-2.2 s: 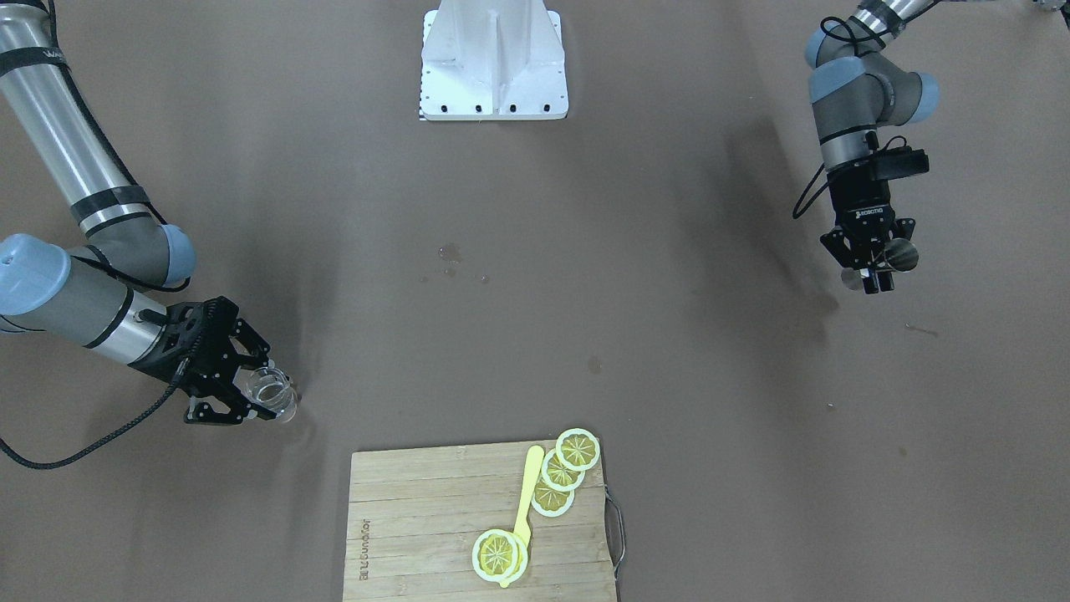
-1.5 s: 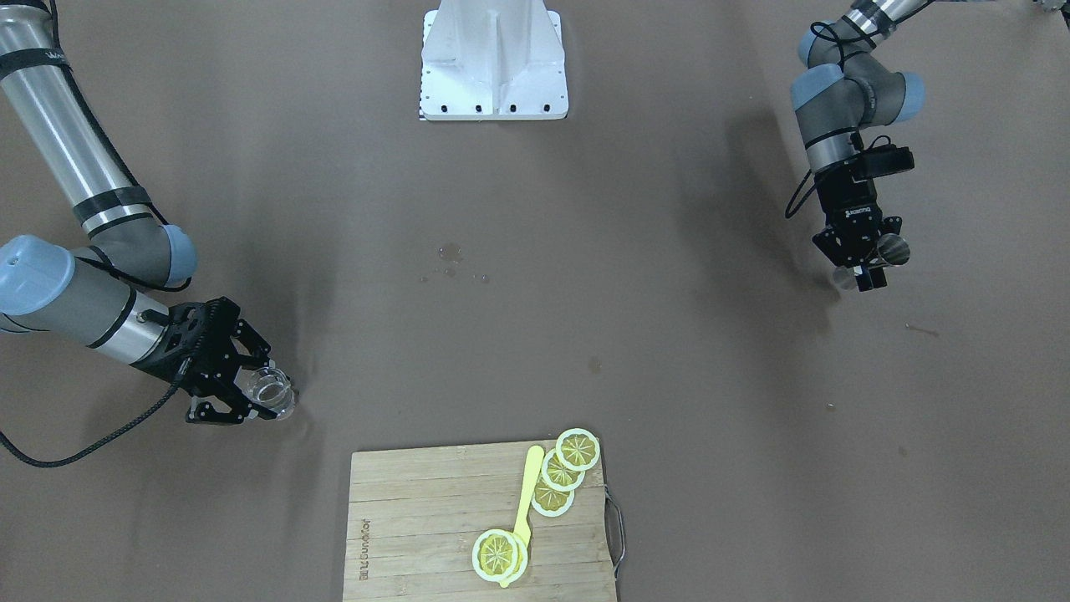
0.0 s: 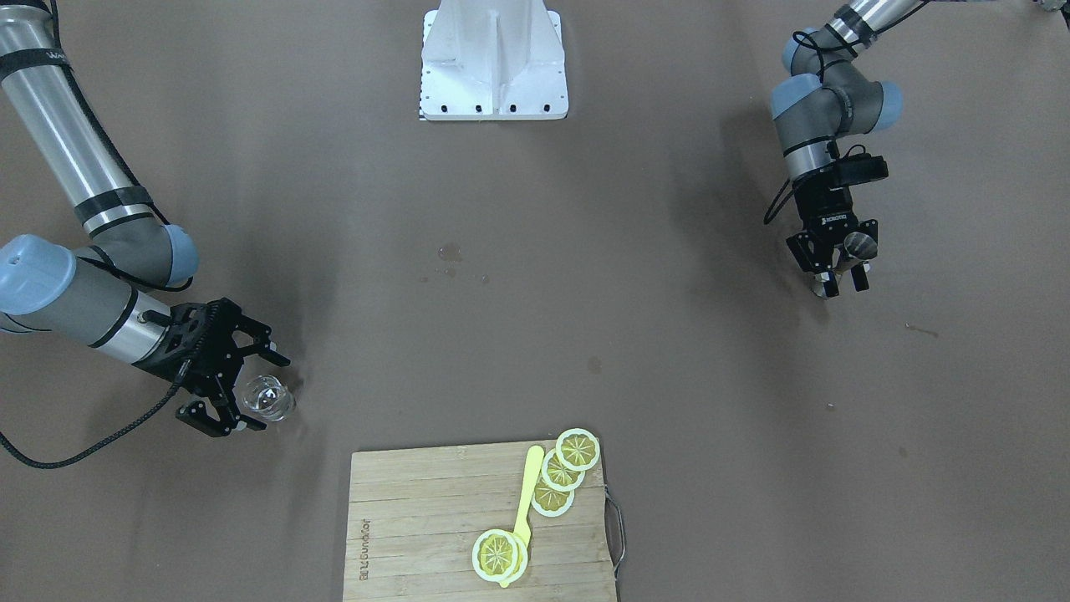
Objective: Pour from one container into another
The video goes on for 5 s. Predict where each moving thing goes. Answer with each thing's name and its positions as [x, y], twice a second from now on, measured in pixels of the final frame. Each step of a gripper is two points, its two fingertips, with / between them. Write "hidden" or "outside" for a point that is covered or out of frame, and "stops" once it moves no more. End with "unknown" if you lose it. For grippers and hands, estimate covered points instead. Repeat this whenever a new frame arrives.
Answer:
robot's left gripper: [861, 292]/[836, 297] [868, 281]/[819, 291] [855, 261]/[802, 268] [853, 236]/[798, 242] [825, 206]/[770, 205] [765, 191]/[709, 187] [727, 223]/[666, 223] [801, 258]/[731, 259] [980, 254]/[906, 259] outside/[1033, 208] outside
robot's right gripper: [285, 367]/[263, 425] [292, 364]/[268, 423] [291, 363]/[263, 424] [252, 381]/[210, 447] [135, 438]/[58, 507] [5, 473]/outside outside outside outside outside outside

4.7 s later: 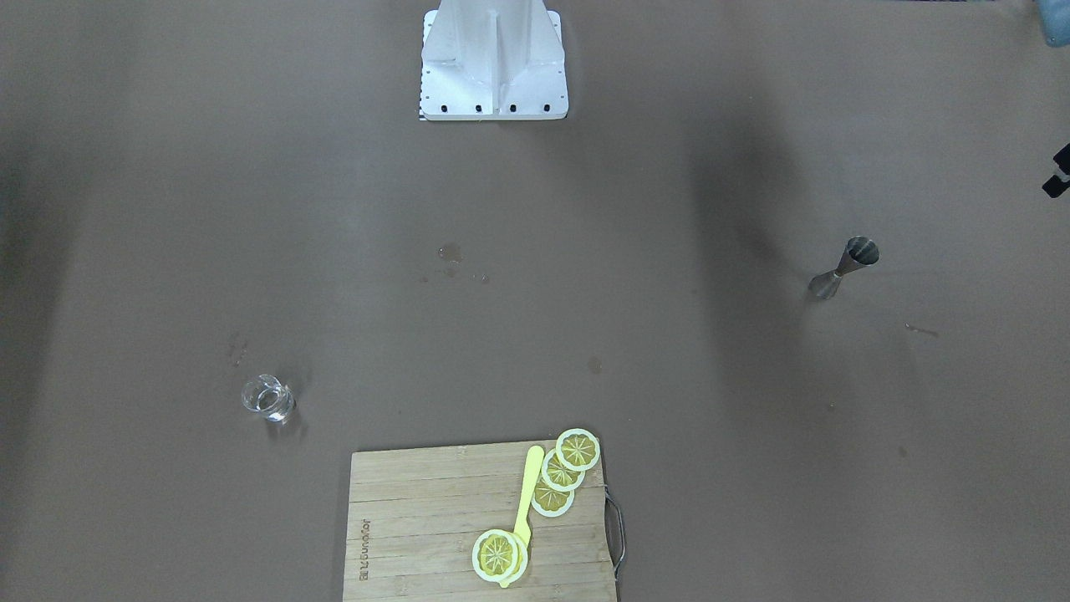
robot's left gripper: outside/[1050, 193] outside outside outside stops

